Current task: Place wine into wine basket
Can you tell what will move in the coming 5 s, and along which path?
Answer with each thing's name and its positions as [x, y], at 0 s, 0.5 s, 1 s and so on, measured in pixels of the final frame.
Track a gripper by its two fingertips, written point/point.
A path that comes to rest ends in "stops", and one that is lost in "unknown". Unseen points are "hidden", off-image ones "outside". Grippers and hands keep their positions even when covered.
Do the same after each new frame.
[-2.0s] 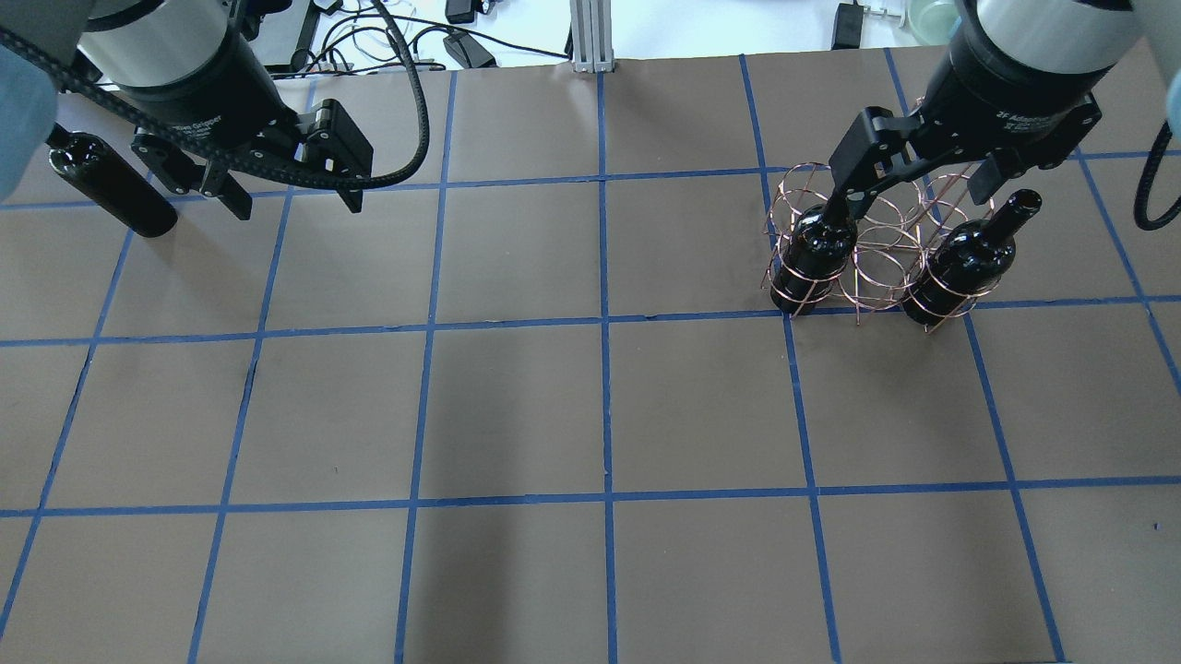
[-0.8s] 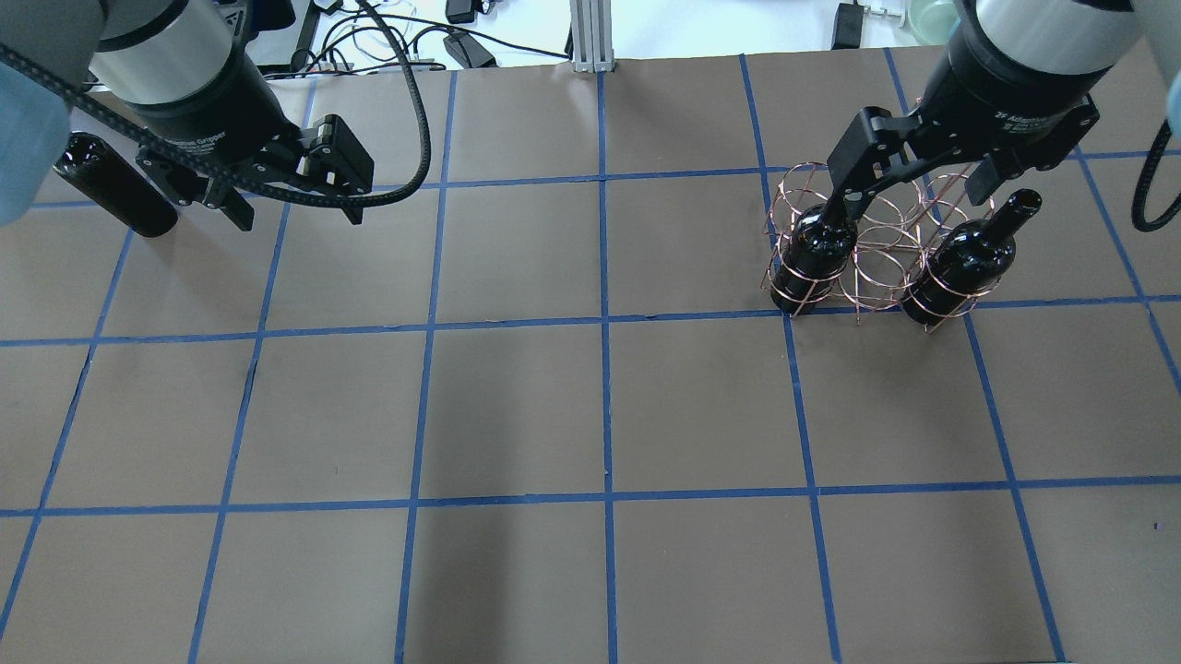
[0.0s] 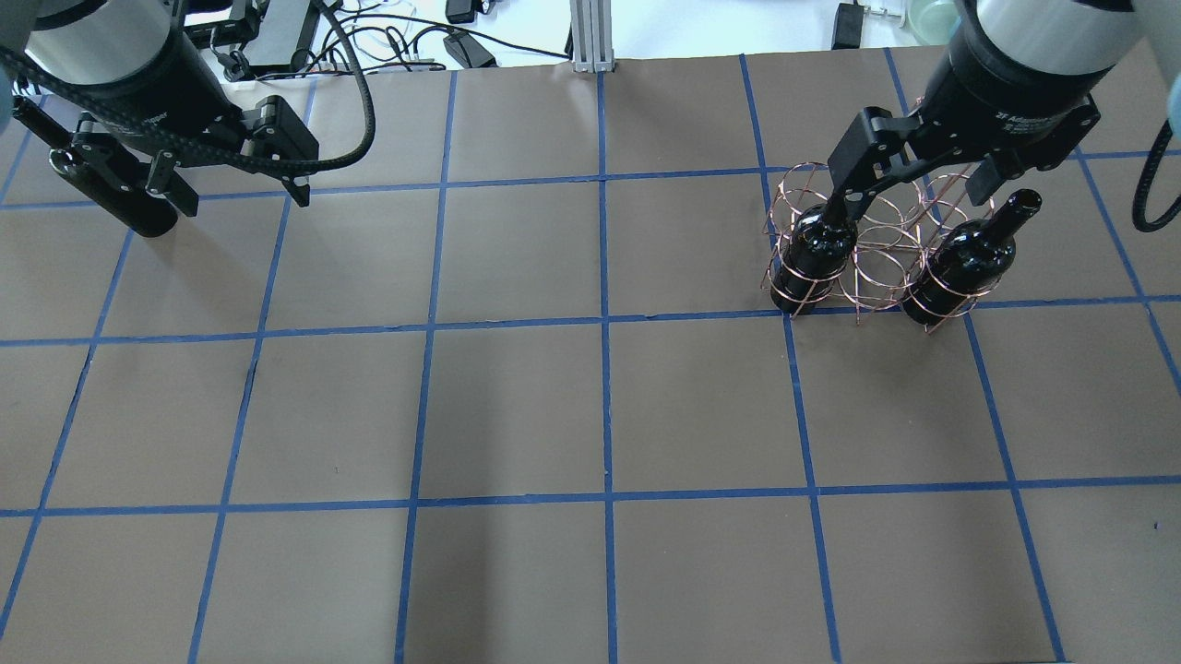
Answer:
robot's left gripper: [200, 209]/[302, 201] [124, 179]/[223, 165] outside/[65, 119] outside outside/[15, 111] outside/[43, 115] outside/[59, 107] outside/[62, 105] [15, 111]/[59, 108] [32, 117]/[56, 116] [23, 115]/[46, 113]

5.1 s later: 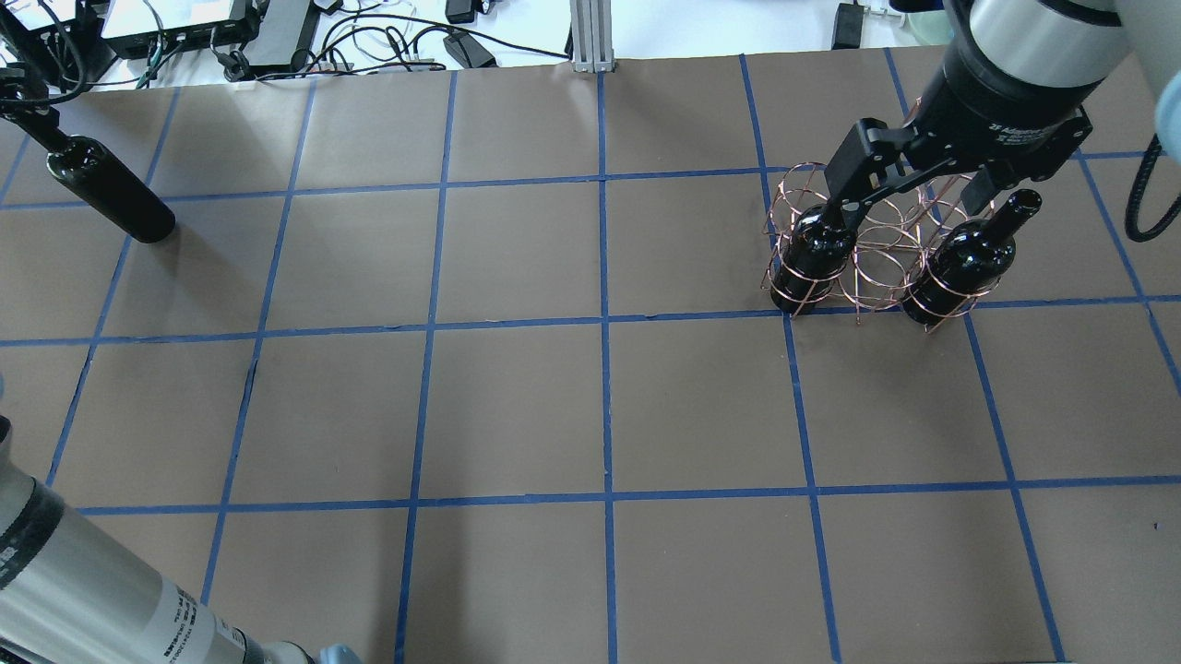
dark wine bottle: [100, 179] [168, 172] [272, 183] [343, 211] [389, 245] [409, 281] [431, 310] stops
robot's left gripper: [22, 114]/[46, 113] [96, 104]/[121, 101] [212, 121]/[238, 116] [322, 163]/[349, 157] [352, 194]/[380, 189] [377, 245]/[405, 241] [391, 254]/[419, 251] [394, 259]/[422, 256] [365, 254]/[440, 246] [307, 198]/[396, 185] [156, 172]/[248, 153]
robot's right gripper: [853, 221]/[964, 209] [854, 221]/[964, 208] [856, 221]/[967, 208] [858, 217]/[969, 204] [869, 216]/[982, 200] [879, 221]/[993, 203] [879, 220]/[992, 201] [877, 217]/[990, 200] [876, 213]/[990, 196] [837, 212]/[945, 203] [816, 213]/[922, 212]

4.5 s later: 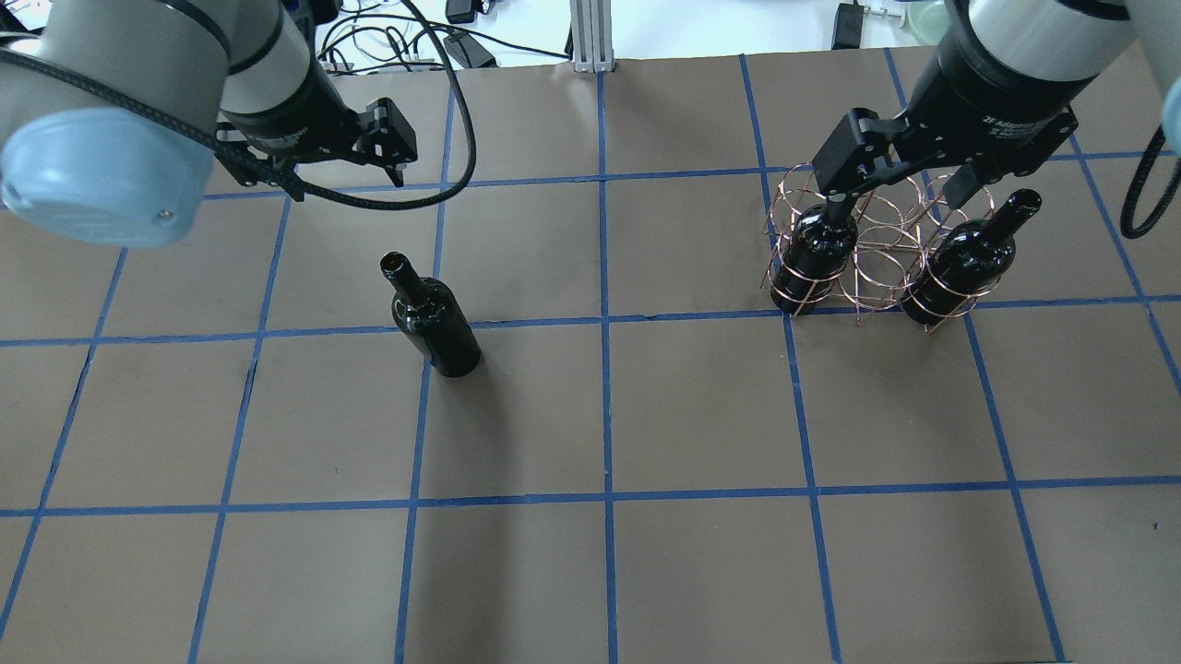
robot's left gripper: [307, 198]/[397, 186] [157, 172]/[248, 153] [26, 194]/[121, 171] outside/[80, 195] outside/[80, 199] outside/[83, 201] stops
robot's right gripper: [837, 212]/[945, 203] [817, 213]/[922, 212] [730, 202]/[835, 209] [504, 214]/[601, 228] [389, 285]/[476, 302] [352, 300]/[435, 317] [350, 295]/[430, 309] [362, 296]/[432, 305] [372, 291]/[431, 298] [375, 287]/[425, 293] [373, 283]/[420, 289]

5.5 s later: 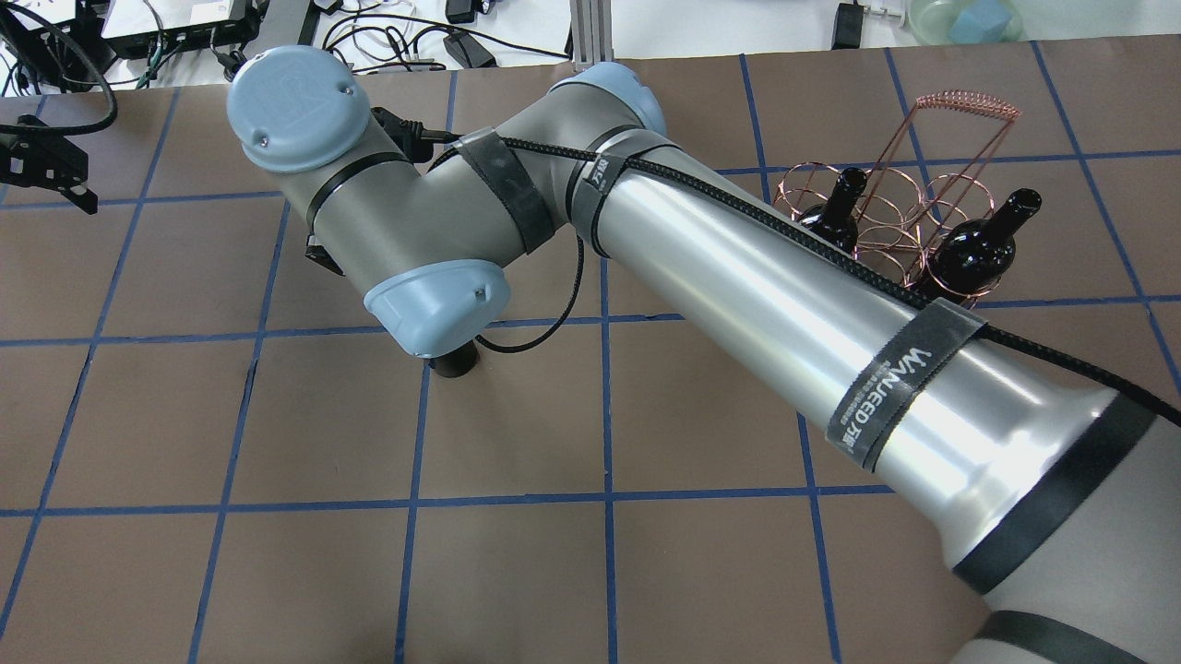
dark wine bottle: [430, 317] [420, 309] [448, 288] [581, 258] [784, 230] [929, 211] [955, 203] [943, 196] [937, 187] [931, 193] [928, 198]
robot's left gripper: outside/[89, 206] outside/[92, 205] [5, 224]/[98, 203] [54, 204]/[149, 186] [166, 179]/[261, 168] [210, 179]/[305, 171] stops
robot's right gripper: [379, 286]/[418, 290] [384, 289]/[415, 292] [407, 248]/[439, 252] [556, 201]/[592, 201] [788, 161]/[829, 154] [962, 133]/[1000, 124] [985, 126]/[1021, 122] [975, 124]/[1009, 122] [965, 119]/[998, 118] [958, 126]/[991, 125] [955, 133]/[987, 132]

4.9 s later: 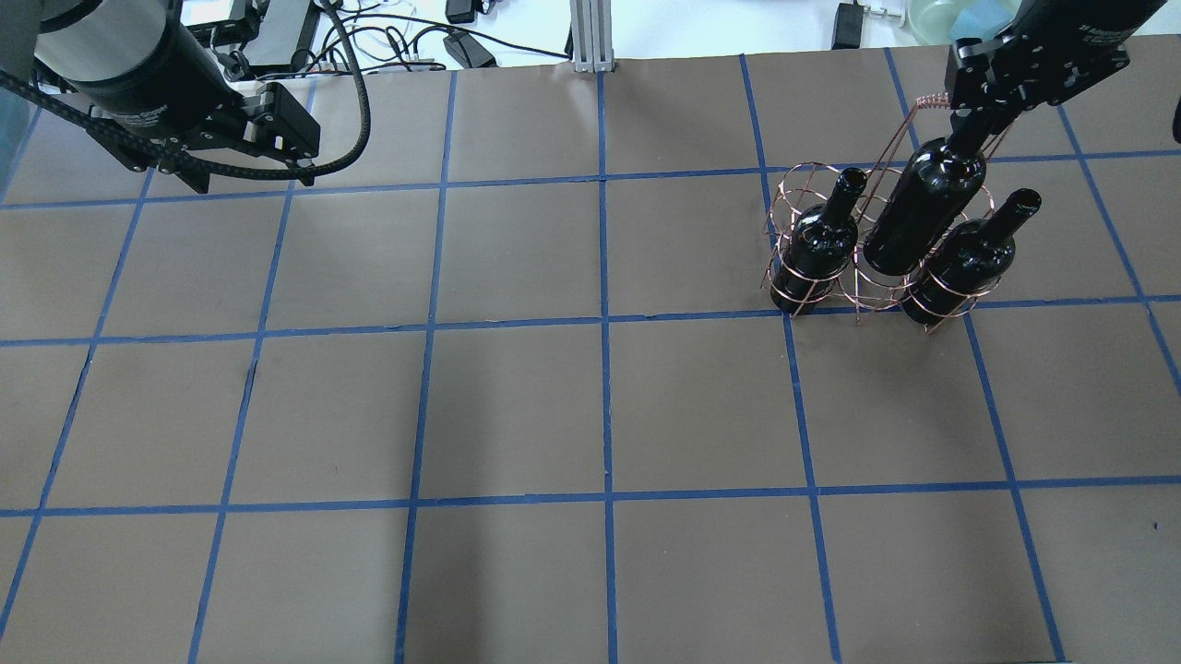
dark wine bottle: [928, 197] [926, 203] [917, 214] [906, 222] [897, 233] [894, 238] [892, 244] stops
robot's right gripper: [956, 132]/[988, 131] [952, 136]/[984, 136] [943, 151]/[974, 151] [930, 159]/[961, 159] [920, 174]/[950, 174] [918, 185]/[946, 185] [914, 194]/[943, 194] [902, 172]/[974, 177] [844, 143]/[941, 157] [757, 185]/[858, 195] [773, 192]/[874, 190]

